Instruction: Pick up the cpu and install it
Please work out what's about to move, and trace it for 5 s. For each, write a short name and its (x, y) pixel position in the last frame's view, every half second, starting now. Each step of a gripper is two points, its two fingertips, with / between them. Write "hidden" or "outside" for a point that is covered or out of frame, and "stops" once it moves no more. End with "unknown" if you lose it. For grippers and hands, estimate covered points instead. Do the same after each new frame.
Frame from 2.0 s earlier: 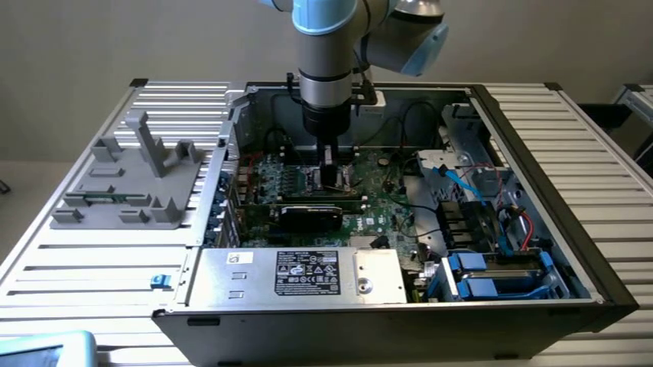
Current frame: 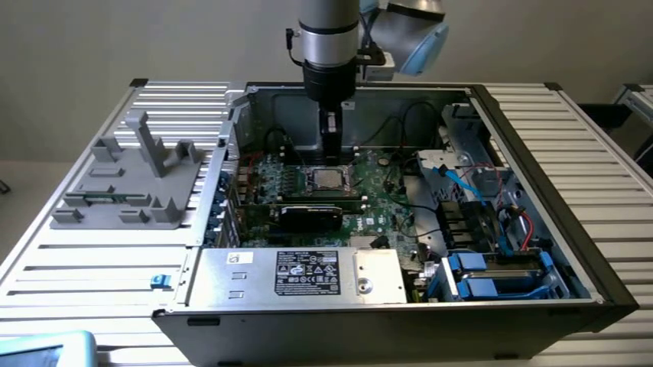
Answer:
gripper: (332, 164)/(330, 144) (335, 158)/(334, 137) (336, 158)/(334, 137) (336, 158)/(334, 137) (336, 158)/(334, 137) (336, 156)/(335, 139) (336, 154)/(335, 143) (340, 149)/(340, 148) (353, 149)/(353, 148) (365, 148)/(365, 148) (377, 148)/(377, 148)

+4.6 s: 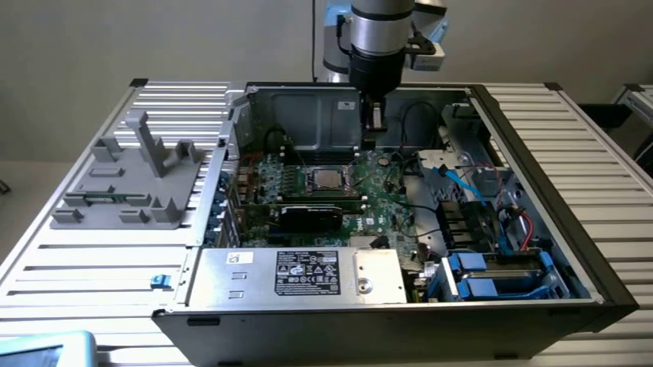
metal CPU socket retention plate: (350, 172) (350, 172) (350, 172) (350, 172) (350, 172) (350, 172) (350, 172) (349, 172) (347, 169) (336, 174) (329, 178)
gripper: (368, 148)/(368, 148) (379, 148)/(379, 148) (388, 150)/(388, 149) (390, 154)/(390, 154) (389, 158)/(389, 158) (388, 162)/(388, 161) (385, 163)/(385, 163) (377, 163)/(377, 162) (367, 161)/(367, 161) (354, 161)/(354, 161) (343, 161)/(343, 161)

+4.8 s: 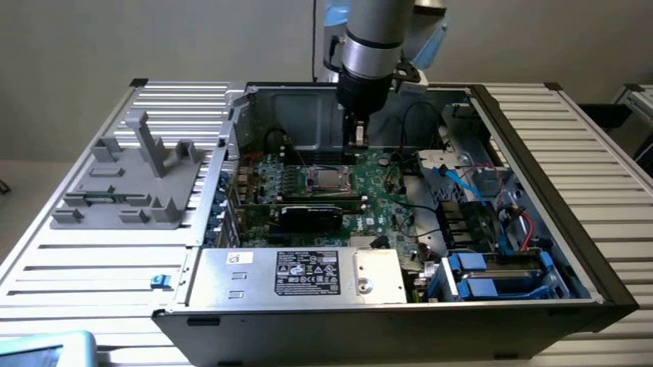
gripper: (346, 161)/(346, 161) (337, 161)/(337, 161) (328, 162)/(328, 162) (321, 166)/(321, 166) (316, 170)/(316, 170) (314, 174)/(314, 173) (312, 177)/(312, 177) (311, 180)/(311, 179) stops

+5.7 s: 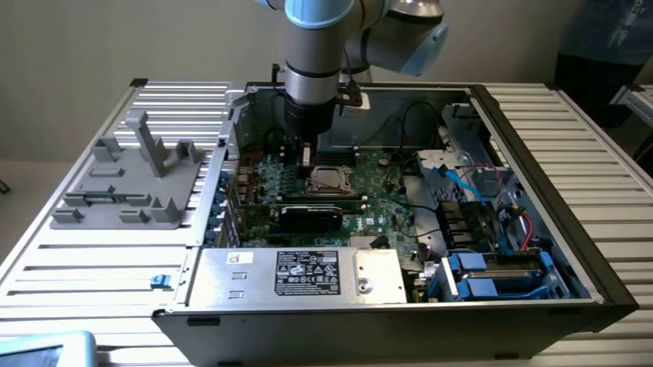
gripper: (303, 177)/(303, 177) (299, 171)/(299, 170) (295, 165)/(295, 164) (292, 159)/(292, 158) (291, 150)/(291, 150) (290, 143)/(290, 143) stops

